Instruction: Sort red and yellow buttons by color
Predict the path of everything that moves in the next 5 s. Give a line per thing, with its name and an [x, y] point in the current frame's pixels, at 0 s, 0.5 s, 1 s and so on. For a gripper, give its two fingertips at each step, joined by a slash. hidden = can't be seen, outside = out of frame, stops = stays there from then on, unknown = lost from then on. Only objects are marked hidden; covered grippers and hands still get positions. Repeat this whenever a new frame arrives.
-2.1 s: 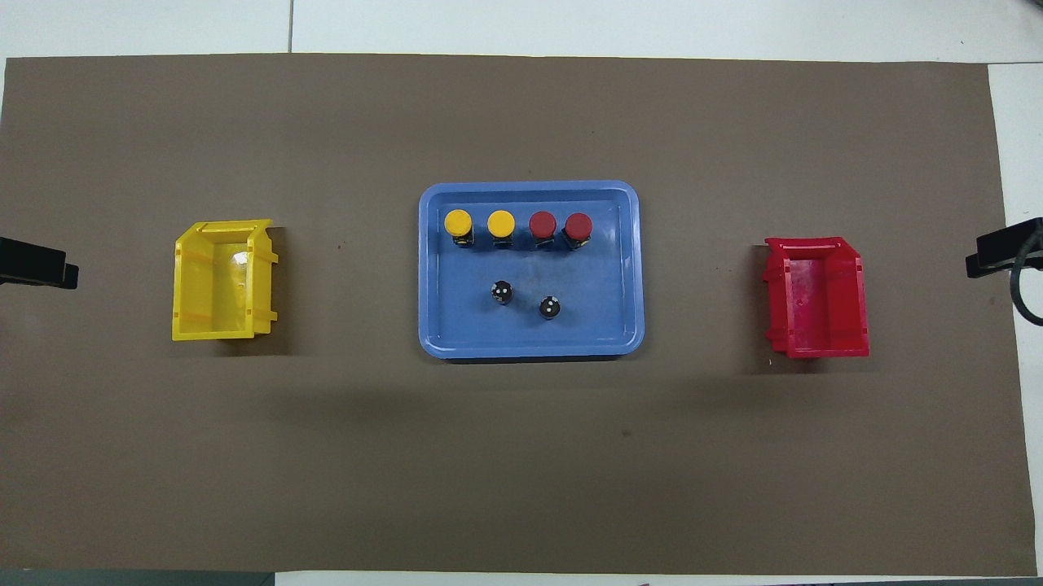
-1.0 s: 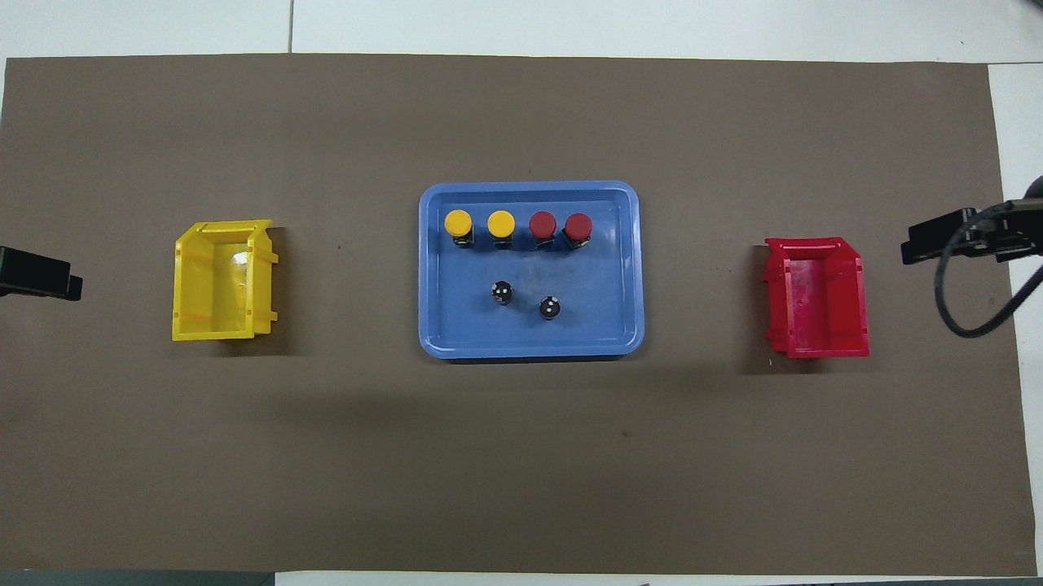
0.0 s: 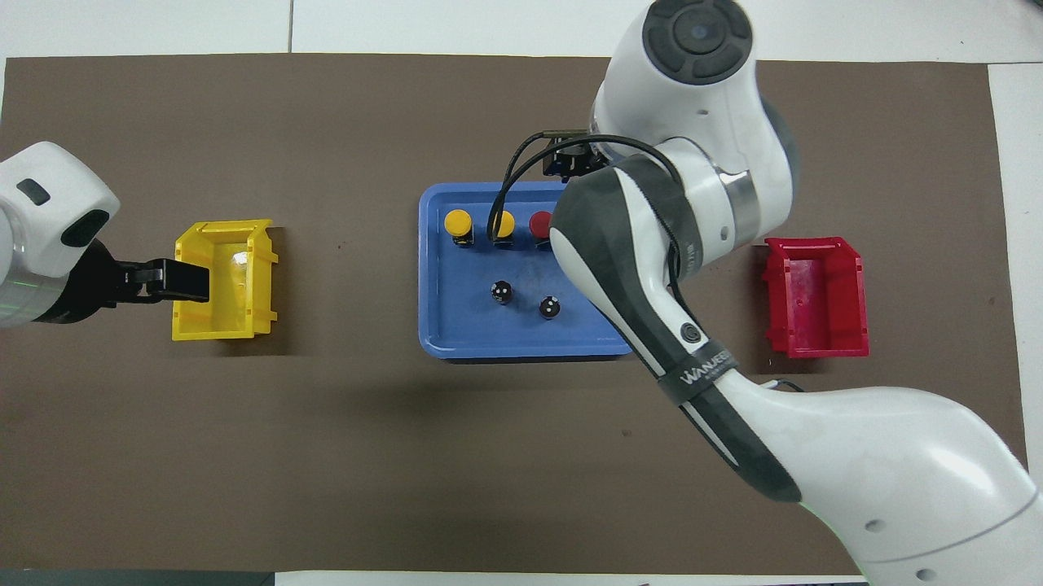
red button: hidden hidden hidden [577, 230] [577, 230] hidden hidden [702, 218] [828, 271] [829, 298] hidden
robot's left gripper: [196, 290]/[109, 296] [262, 270]/[178, 280] [393, 228]/[324, 241] [467, 218]/[403, 228] [471, 210]/[417, 220] [466, 206]/[427, 216] stops
robot's right gripper: [639, 175]/[570, 173] [616, 198]/[560, 200] [614, 209]/[565, 213] [612, 216]/[564, 219] [606, 226]/[560, 230] [603, 228]/[570, 232] [614, 216]/[589, 219] [741, 205]/[711, 209] [862, 257]/[832, 260] [865, 291]/[836, 292] [842, 305]/[815, 304]

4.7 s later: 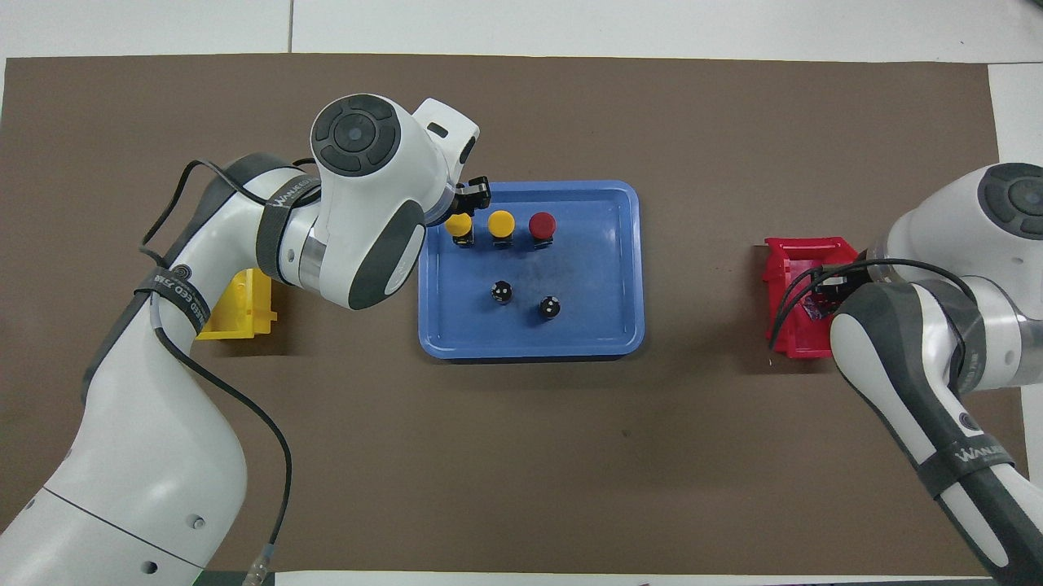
yellow button: [460, 226] [460, 226] [460, 226] [460, 226] [460, 226] [451, 224] [369, 219] [219, 243] [201, 279] [212, 298] [218, 301]
red button: [826, 306] hidden hidden hidden [816, 326] stops
robot's left gripper: [467, 207]/[428, 217] [467, 207]/[428, 217] [467, 207]/[428, 217] [469, 212]/[430, 222] [477, 222]/[440, 231] [469, 223]/[444, 230] [388, 209]/[359, 218] [207, 233]/[176, 238] [207, 276]/[179, 281] [211, 294]/[184, 300] [222, 297]/[196, 303]
robot's right gripper: [854, 298]/[825, 298] [839, 312]/[812, 311] [839, 315]/[811, 314] [852, 309]/[804, 308] [884, 276]/[828, 278] [904, 243]/[837, 248] [877, 226]/[800, 232] [682, 208]/[609, 203] [580, 209]/[520, 202] [577, 219]/[526, 212] [575, 227]/[529, 222]

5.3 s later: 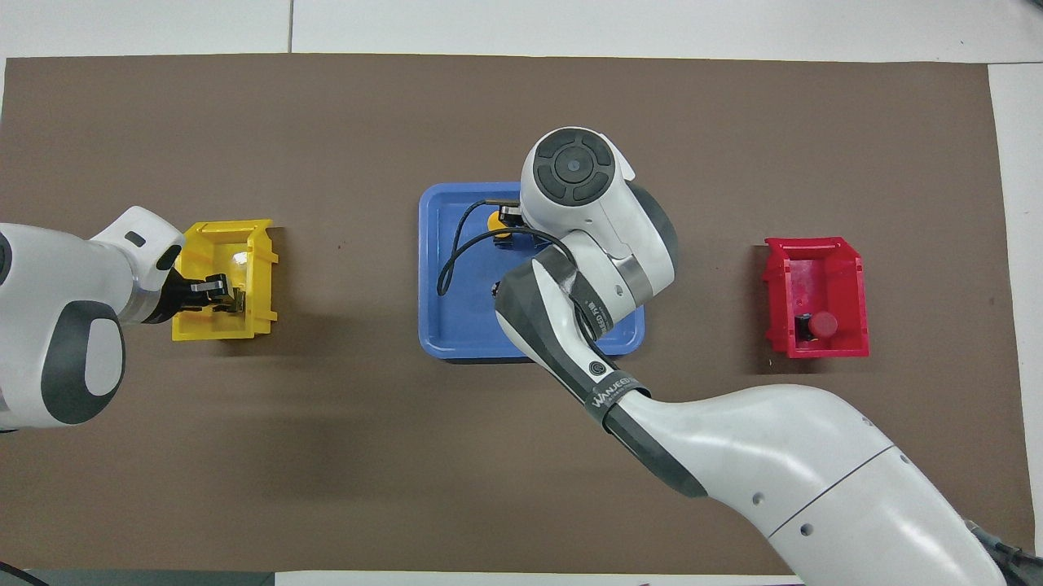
yellow button: [502, 226] [502, 226] [502, 226] [502, 226] [502, 226] [502, 226] [502, 226] hidden [306, 195] [224, 206] [214, 242]
red button: hidden hidden hidden [824, 251] [819, 276] [814, 284] stops
robot's left gripper: [224, 295]/[196, 301] [223, 276]/[174, 286] [230, 244]/[160, 255] [400, 246]/[328, 258] [505, 225]/[443, 238] [523, 209]/[466, 224] [516, 215]/[485, 224] [493, 210]/[466, 218] [302, 181]/[271, 187] [230, 193]/[201, 198] [221, 235]/[193, 238]
robot's right gripper: [569, 227]/[530, 223] [563, 222]/[537, 219] [745, 196]/[714, 199] [852, 231]/[823, 236] [841, 261]/[814, 266] [833, 268]/[806, 272] [828, 272]/[801, 277] [847, 266]/[795, 276] [891, 242]/[825, 255] [960, 259]/[880, 270] outside/[995, 310]

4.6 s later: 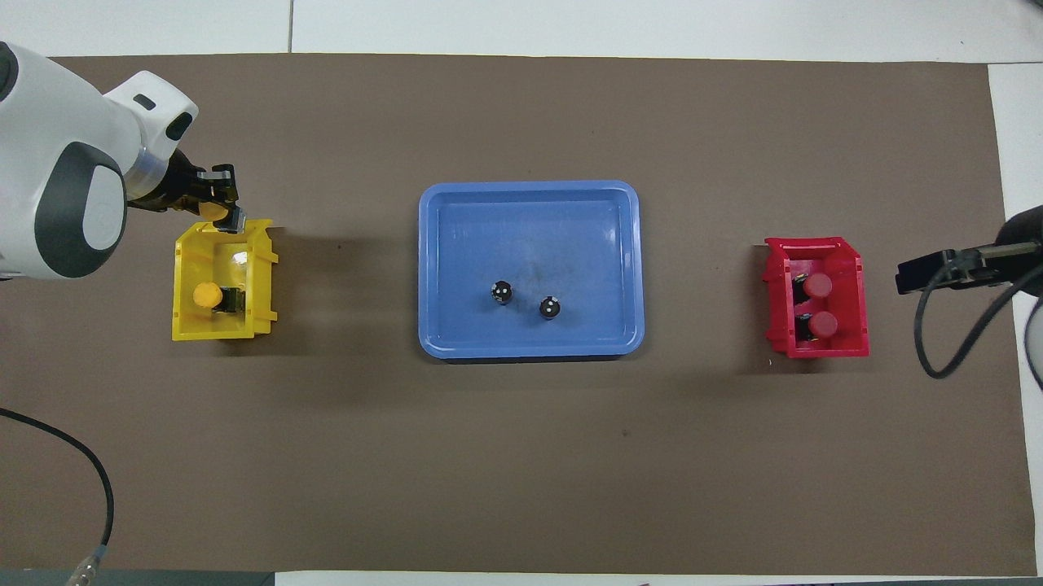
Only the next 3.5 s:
yellow button: [220, 215] [212, 251] [215, 249] [220, 249] stops
robot's left gripper: [227, 201]/[198, 205] [214, 238]/[186, 241] [219, 235]/[192, 240] [234, 236]/[199, 243] [228, 228]/[177, 239] [181, 202]/[106, 213] [110, 246]/[16, 258] [107, 247]/[15, 261]
robot's right gripper: [989, 275]/[905, 283] outside/[996, 311] outside/[983, 302] outside/[1006, 301] outside/[984, 302] outside/[974, 302] stops

